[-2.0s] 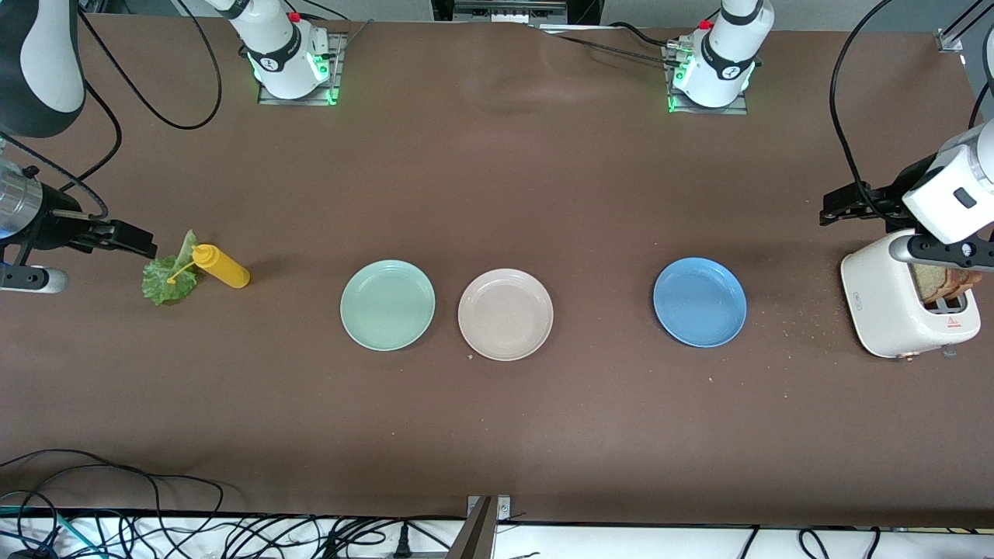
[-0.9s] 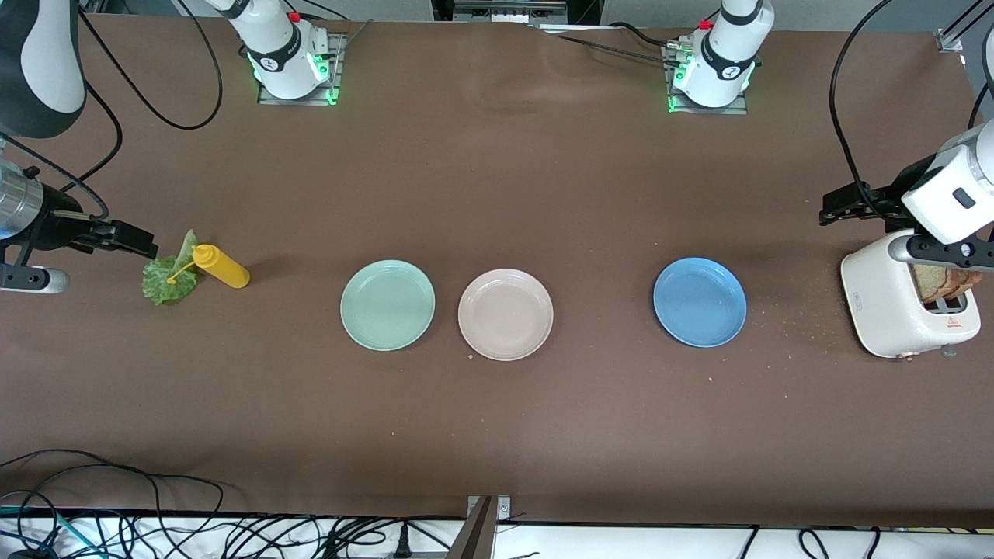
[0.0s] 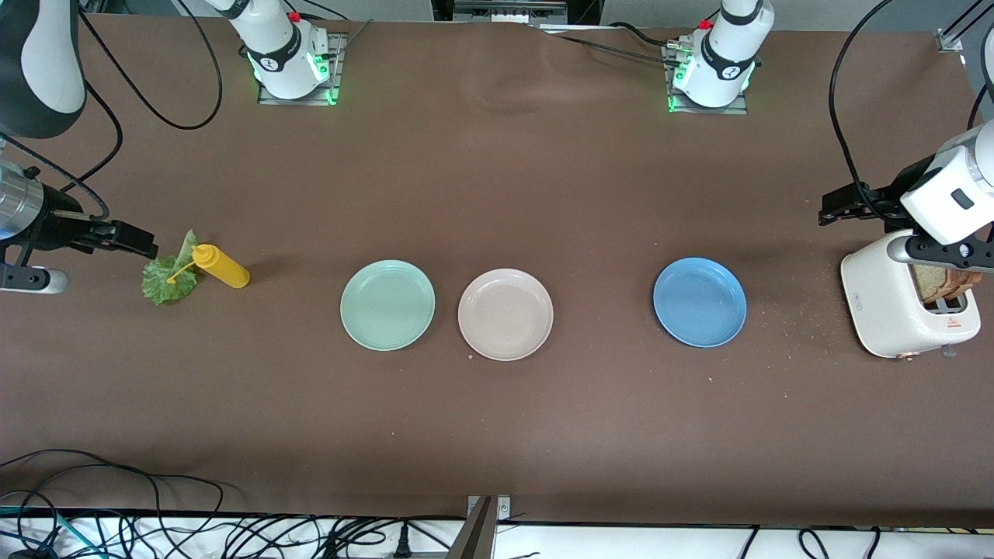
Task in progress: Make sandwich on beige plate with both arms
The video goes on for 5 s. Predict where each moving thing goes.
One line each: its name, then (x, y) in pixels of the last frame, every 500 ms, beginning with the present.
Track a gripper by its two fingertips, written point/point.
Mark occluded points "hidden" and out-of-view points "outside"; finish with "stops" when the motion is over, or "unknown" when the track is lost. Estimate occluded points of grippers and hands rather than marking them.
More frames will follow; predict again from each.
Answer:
robot's left gripper: (822, 219)/(882, 226) (821, 219)/(882, 226) (821, 218)/(881, 226) (821, 219)/(881, 226) (821, 219)/(881, 226) (827, 220)/(888, 226) (850, 238)/(904, 236) (878, 241)/(931, 234) (918, 249)/(975, 239) (931, 273)/(986, 261) (922, 283)/(976, 271)

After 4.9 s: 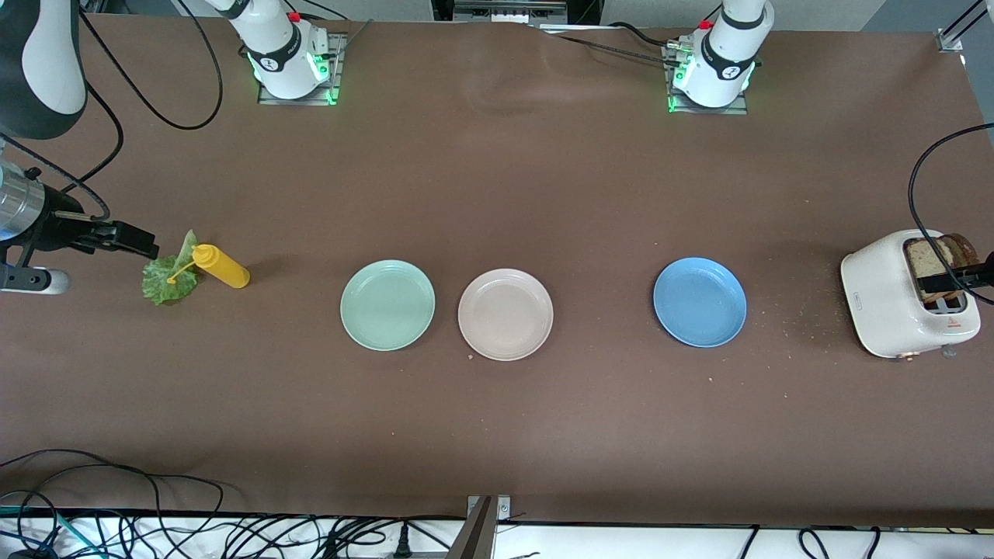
bread slice: (927, 272) (927, 272) (927, 272) (927, 272) (924, 273) (916, 275) (908, 278) (870, 281) (744, 288) (617, 295) (540, 297)
robot's left gripper: (922, 283)/(976, 272) (921, 281)/(973, 269) (911, 282)/(961, 270) (913, 277)/(947, 268) (920, 272)/(933, 269) (931, 272)/(938, 271) (945, 269)/(951, 268) (872, 273)/(878, 273) (721, 283)/(725, 283) (601, 294)/(604, 295) (545, 294)/(548, 294)

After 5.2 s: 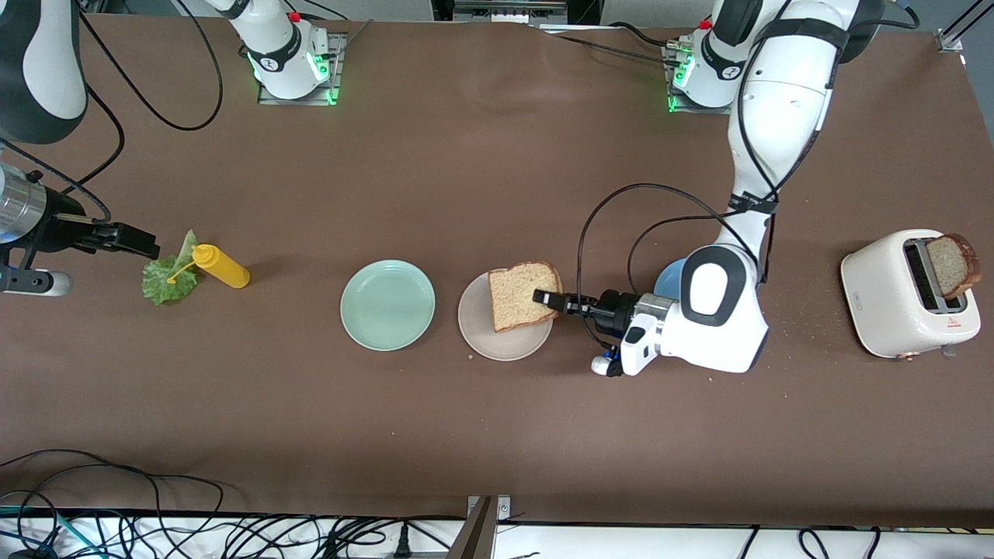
bread slice: (523, 297) (514, 311) (501, 309) (497, 310) (501, 314) (505, 315) stops
green lettuce leaf: (169, 275) (169, 275) (169, 275) (169, 275) (169, 275) (169, 275) (169, 275) (169, 275) (169, 275) (167, 278) (150, 284)
robot's left gripper: (533, 295)/(535, 295) (523, 308)/(526, 308) (505, 304)/(508, 304) (505, 304)/(508, 304) (506, 309)/(523, 311) (511, 311)/(538, 312) (524, 320)/(552, 319) (555, 328)/(588, 324) (636, 332)/(675, 328) (696, 320)/(743, 316) (745, 318)/(794, 312)
robot's right gripper: (96, 249)/(152, 254) (95, 248)/(151, 254) (93, 249)/(149, 256) (91, 249)/(147, 256) (95, 252)/(148, 261) (73, 244)/(123, 256) (92, 250)/(137, 261) (128, 251)/(167, 261) (148, 255)/(184, 265) (164, 261)/(187, 267) (161, 274)/(163, 274)

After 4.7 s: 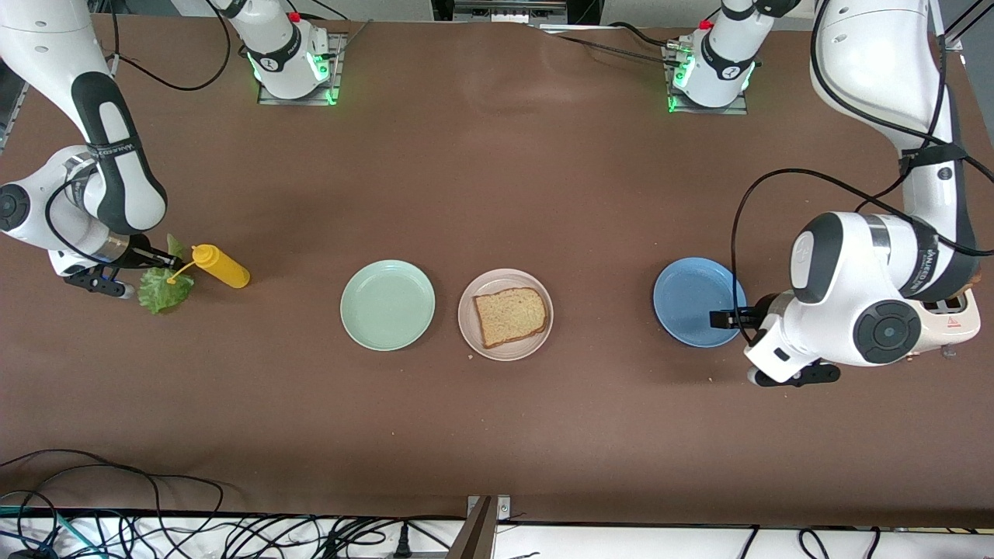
green lettuce leaf: (165, 281) (138, 285) (98, 277) (201, 290) (316, 303) (420, 319) (472, 326) (488, 322) (494, 322) (499, 323) (502, 323)
robot's left gripper: (717, 316)/(765, 312) (772, 320)/(821, 311) (781, 319)/(830, 309) (780, 319)/(829, 309) (780, 319)/(829, 309) (778, 318)/(828, 309) (778, 318)/(827, 309) (777, 318)/(827, 309) (777, 318)/(827, 309) (777, 318)/(827, 309) (787, 317)/(837, 307)
robot's right gripper: (169, 265)/(180, 268) (141, 271)/(143, 271) (92, 261)/(95, 261) (172, 276)/(176, 275) (322, 277)/(326, 278) (431, 303)/(434, 304) (485, 317)/(487, 319) (505, 307)/(506, 309) (511, 312)/(512, 314) (510, 303)/(521, 325) (479, 287)/(499, 324)

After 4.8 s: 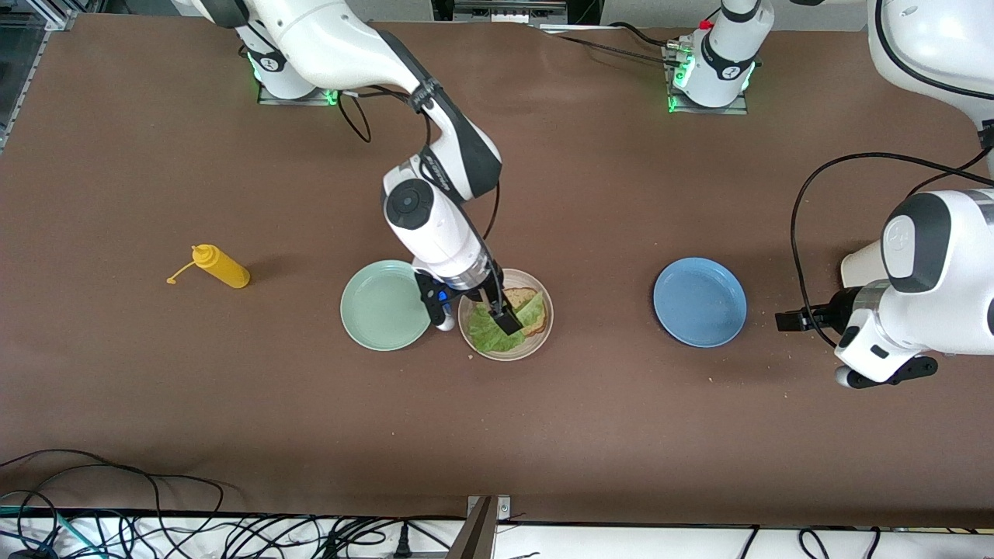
bread slice: hidden hidden hidden (951, 267) (951, 267) (951, 267) (951, 267) (954, 271) (948, 279) (854, 290) (703, 297)
yellow mustard bottle: (221, 266) (221, 266) (221, 266) (221, 266) (221, 266) (221, 266) (221, 266) (221, 266) (222, 268) (227, 283) (251, 316)
robot's left gripper: (778, 318)/(828, 309) (818, 309)/(872, 300) (912, 274)/(971, 275) (956, 250)/outside (944, 253)/outside (944, 252)/(989, 253) (963, 254)/(970, 254) (967, 256)/(973, 256) (968, 258)/(973, 259) (886, 271)/(890, 272) (728, 283)/(731, 284)
robot's right gripper: (500, 293)/(517, 328) (413, 270)/(445, 304) (243, 254)/(292, 273) (96, 243)/(150, 243) (76, 251)/(116, 226) (113, 263)/(141, 226) (153, 269)/(177, 232) (185, 284)/(207, 248) (218, 296)/(237, 260) (239, 294)/(246, 279) (262, 328)/(268, 319)

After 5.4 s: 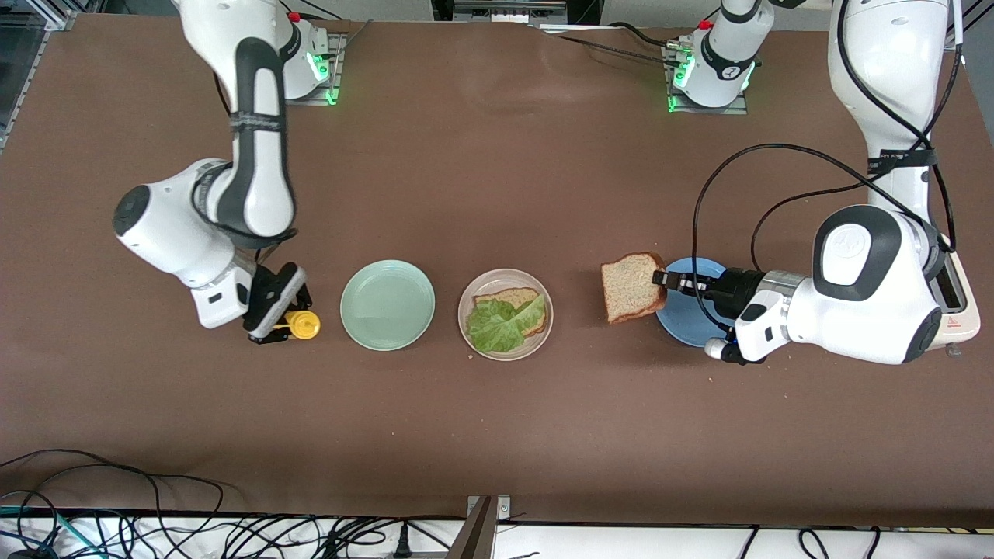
bread slice: (634, 287) (643, 293) (645, 293) (645, 293) (645, 293) (629, 296) (601, 300) (564, 303) (531, 313) (507, 321) (495, 321)
yellow mustard bottle: (301, 325) (356, 322) (391, 306) (420, 290) (423, 291) (384, 297) (313, 306) (225, 297) (196, 283) (201, 276) (207, 278)
robot's left gripper: (655, 276)/(658, 277) (665, 281)/(668, 282) (666, 282)/(668, 282) (666, 282)/(669, 282) (666, 282)/(669, 282) (665, 282)/(667, 282) (638, 284)/(640, 285) (585, 288)/(588, 289) (549, 299)/(551, 299) (523, 311)/(525, 311) (504, 304)/(507, 304)
robot's right gripper: (304, 335)/(308, 329) (346, 329)/(351, 323) (390, 307)/(394, 303) (408, 302)/(411, 298) (413, 300)/(415, 296) (393, 304)/(396, 299) (305, 305)/(311, 299) (225, 303)/(230, 297) (209, 280)/(212, 273) (224, 282)/(226, 275) (233, 284)/(234, 278)

